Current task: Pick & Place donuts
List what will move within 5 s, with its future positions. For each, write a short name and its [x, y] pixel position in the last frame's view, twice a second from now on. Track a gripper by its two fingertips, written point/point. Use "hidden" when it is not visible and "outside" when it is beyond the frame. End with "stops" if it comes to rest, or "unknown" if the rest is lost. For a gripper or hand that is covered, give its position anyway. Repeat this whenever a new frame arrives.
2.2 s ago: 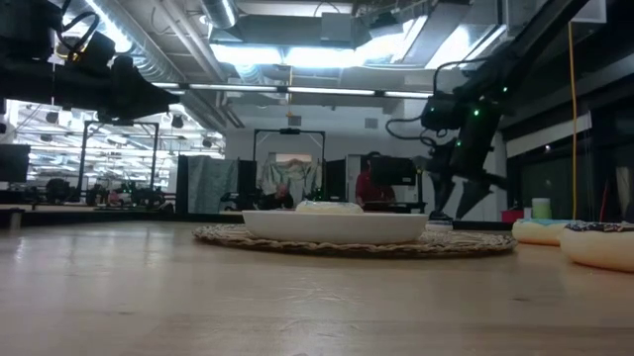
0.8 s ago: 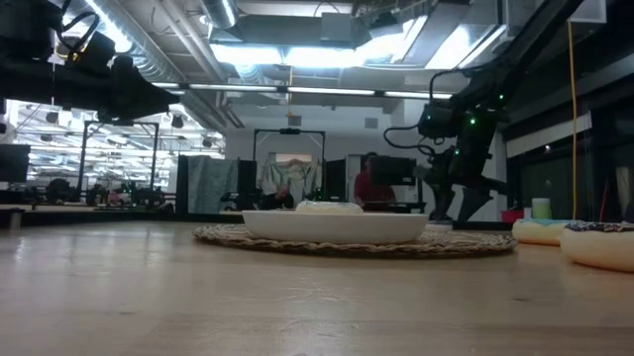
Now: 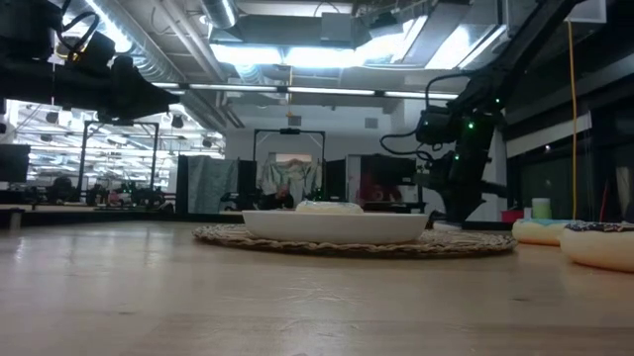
small purple-iced donut: [447, 226] [415, 185] [357, 150] [325, 170] hidden hidden hidden hidden hidden [306, 185] [316, 190]
robot's right gripper: [450, 229]/[453, 229] [423, 190]/[424, 190] [354, 144]/[355, 144] [322, 170]/[322, 170] [316, 198]/[316, 198] [315, 213]/[315, 213] [317, 213]/[318, 209] [317, 214]/[320, 201] [314, 200]/[319, 188] [304, 183]/[312, 174] [318, 189]/[327, 185]

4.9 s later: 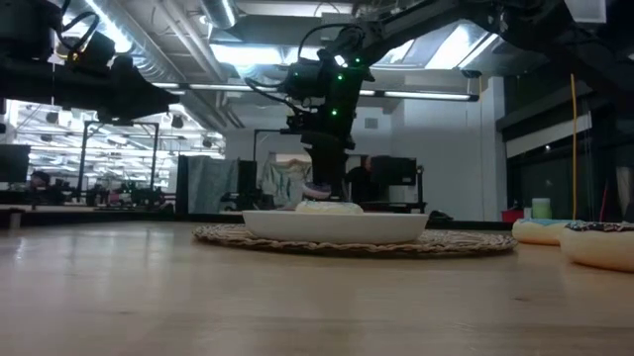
small purple-iced donut: [316, 191] [316, 189] [319, 191] [318, 189] [314, 184] [295, 140] [290, 130] [290, 130] [290, 130] [288, 138] [284, 165]
robot's left gripper: [170, 109]/[179, 101] [170, 109]/[179, 101] [170, 109]/[179, 101] [170, 105]/[176, 79] [180, 110]/[190, 85] [210, 133]/[223, 107] [252, 136]/[263, 110] [280, 143]/[292, 117] [282, 139]/[292, 118] [285, 132]/[288, 127] [277, 162]/[278, 162]
robot's right gripper: [317, 189]/[327, 185] [317, 188]/[327, 188] [321, 189]/[330, 189] [321, 189]/[329, 189] [317, 186]/[326, 189] [292, 134]/[303, 140] [291, 129]/[302, 135] [292, 130]/[304, 135] [293, 129]/[304, 135] [297, 132]/[308, 137] [311, 139]/[321, 142]

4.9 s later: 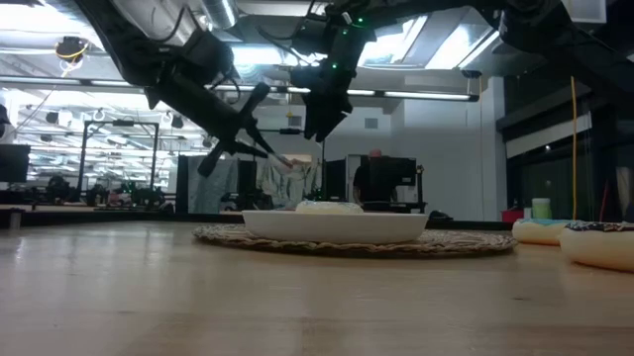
small purple-iced donut: [281, 162] [294, 178] [294, 190] [294, 201] [294, 205] [294, 208] stops
robot's left gripper: [275, 159]/[276, 159] [290, 174]/[290, 174] [300, 192]/[301, 191] [297, 203]/[297, 203] [301, 199]/[301, 198] [302, 209]/[302, 209] [312, 207]/[313, 206] [302, 217]/[312, 207] [300, 216]/[319, 195] [301, 198]/[320, 176] [283, 175]/[303, 157]
robot's right gripper: [309, 138]/[319, 141] [326, 145]/[337, 146] [329, 146]/[340, 147] [327, 146]/[339, 146] [326, 146]/[338, 146] [324, 145]/[336, 145] [325, 145]/[336, 145] [324, 145]/[336, 145] [324, 145]/[336, 145] [324, 145]/[336, 145] [324, 132]/[337, 134]

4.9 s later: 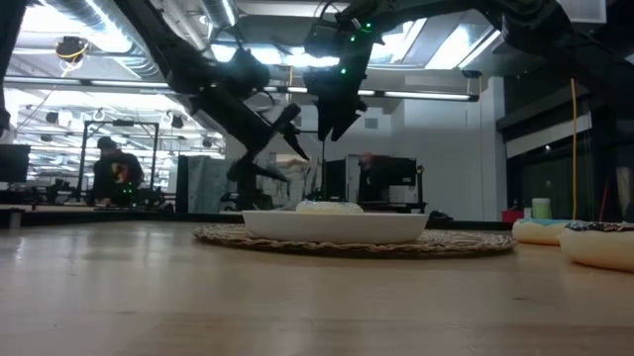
robot's left gripper: [290, 182]/[309, 163] [261, 133]/[275, 112] [218, 101]/[228, 79] [187, 117]/[200, 100] [178, 105]/[191, 88] [178, 110]/[188, 92] [173, 129]/[184, 114] [168, 130]/[180, 115] stops
robot's right gripper: [323, 139]/[335, 140] [330, 120]/[343, 122] [330, 117]/[343, 121] [346, 78]/[362, 84] [401, 43]/[419, 49] [491, 53]/[512, 64] [542, 107]/[572, 117] [549, 127]/[587, 138] [542, 127]/[581, 138] [539, 133]/[579, 142] [544, 197]/[581, 203]

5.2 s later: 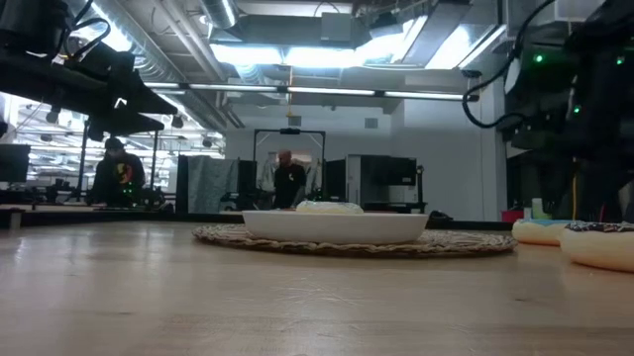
blue-iced donut: [550, 232] [550, 232] [555, 229] [538, 199] [480, 126] [420, 117] [364, 126] [321, 154] [297, 181] [291, 193] [290, 201]
robot's right gripper: [550, 214]/[586, 219] [551, 229]/[586, 235] [568, 232]/[579, 234] [547, 200]/[549, 201] [486, 128]/[486, 128] [409, 105]/[410, 106] [371, 133]/[371, 133] [320, 150]/[320, 150] [303, 186]/[303, 186] [292, 191]/[292, 190] [295, 192]/[293, 189]

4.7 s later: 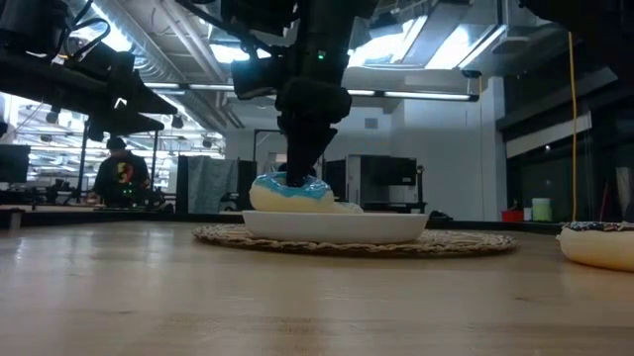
blue-iced donut: [291, 195] [289, 206] stops
chocolate donut with sprinkles: [610, 246] [610, 246] [610, 246] [610, 246] [610, 246] [610, 246] [610, 246] [609, 236] [604, 212] [600, 188] [529, 177]
robot's right gripper: [294, 192]/[293, 190] [295, 193]/[293, 188] [314, 172]/[315, 163] [346, 148]/[364, 142] [381, 130]/[409, 130] [499, 156]/[532, 153] [632, 219]/outside outside outside outside [530, 157]/[537, 158]

